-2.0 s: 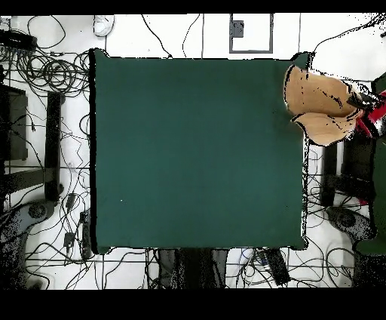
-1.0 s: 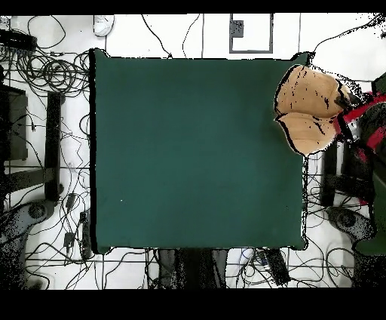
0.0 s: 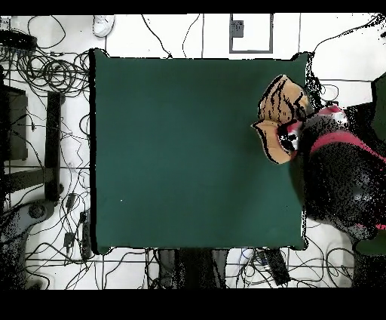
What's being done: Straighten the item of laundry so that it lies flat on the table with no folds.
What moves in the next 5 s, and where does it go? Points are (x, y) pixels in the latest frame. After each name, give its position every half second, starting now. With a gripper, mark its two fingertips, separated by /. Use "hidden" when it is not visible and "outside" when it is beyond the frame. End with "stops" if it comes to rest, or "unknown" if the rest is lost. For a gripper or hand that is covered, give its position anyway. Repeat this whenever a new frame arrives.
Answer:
tan towel: (282, 119) (235, 125) (214, 129) (206, 135) (206, 132) (208, 132) (211, 131) (225, 125) (234, 123) (241, 122) (249, 120)
gripper: (304, 110)/(304, 110) (243, 113)/(243, 113) (221, 116)/(221, 116) (197, 111)/(197, 111) (199, 89)/(199, 89) (202, 86)/(202, 86) (226, 90)/(226, 90) (272, 106)/(272, 106) (281, 109)/(281, 109) (287, 105)/(287, 105) (295, 100)/(295, 100)

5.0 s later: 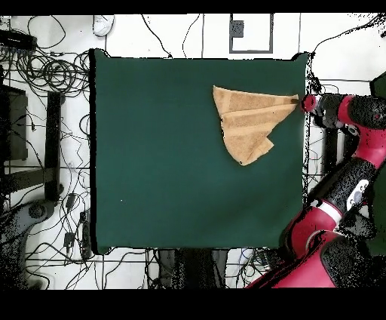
tan towel: (249, 120) (252, 118) (253, 118) (253, 118) (253, 118) (253, 118) (254, 117) (258, 114) (260, 114) (262, 113) (265, 113)
gripper: (295, 100)/(295, 100) (296, 93)/(296, 93) (296, 90)/(298, 90) (295, 87)/(302, 87) (296, 87)/(304, 87) (295, 88)/(304, 88) (296, 89)/(307, 87) (303, 86)/(315, 81) (305, 88)/(317, 82) (309, 92)/(320, 87) (311, 98)/(322, 93)

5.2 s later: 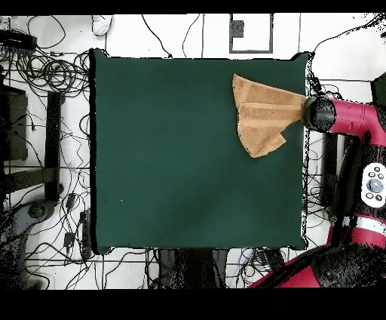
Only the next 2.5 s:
gripper: (314, 103)/(326, 98) (316, 112)/(328, 108) (315, 119)/(327, 115) (312, 120)/(324, 117) (310, 122)/(322, 120) (309, 123)/(321, 122)

